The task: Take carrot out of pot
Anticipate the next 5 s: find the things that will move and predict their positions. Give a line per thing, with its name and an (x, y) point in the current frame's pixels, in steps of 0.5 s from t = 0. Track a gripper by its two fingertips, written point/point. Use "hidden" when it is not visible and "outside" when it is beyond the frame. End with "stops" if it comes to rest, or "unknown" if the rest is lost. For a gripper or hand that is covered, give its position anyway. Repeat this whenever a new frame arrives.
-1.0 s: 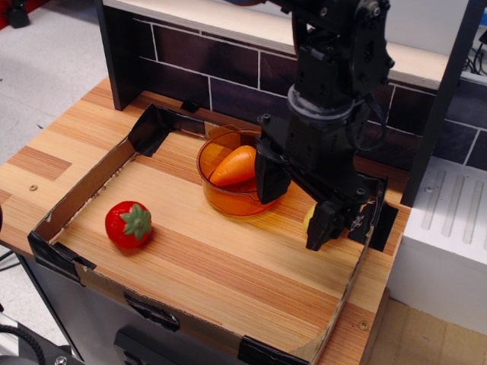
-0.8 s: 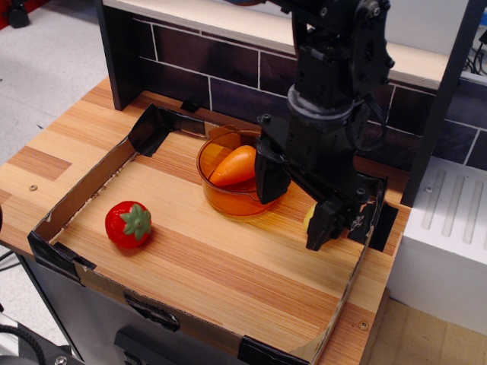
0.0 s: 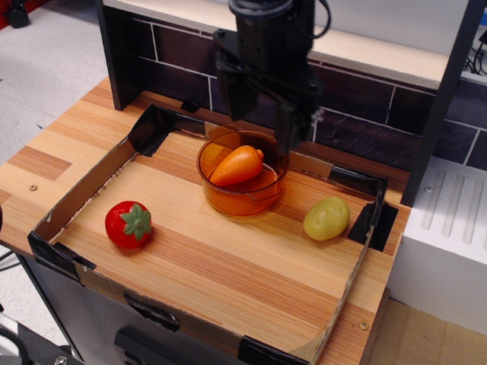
orange toy carrot: (237, 166) (237, 166) (234, 164) (236, 162) (237, 163) (241, 118) (251, 163) (251, 242) (244, 270) (245, 272) (248, 281)
black robot gripper: (236, 118)/(283, 153) (224, 136)/(270, 168) (217, 151)/(263, 179) (218, 160)/(257, 184) (221, 163)/(253, 182) (227, 120)/(260, 137) (236, 159)/(272, 181) (237, 236)/(267, 266) (228, 260)/(261, 302) (224, 256)/(263, 306) (224, 257)/(263, 306)

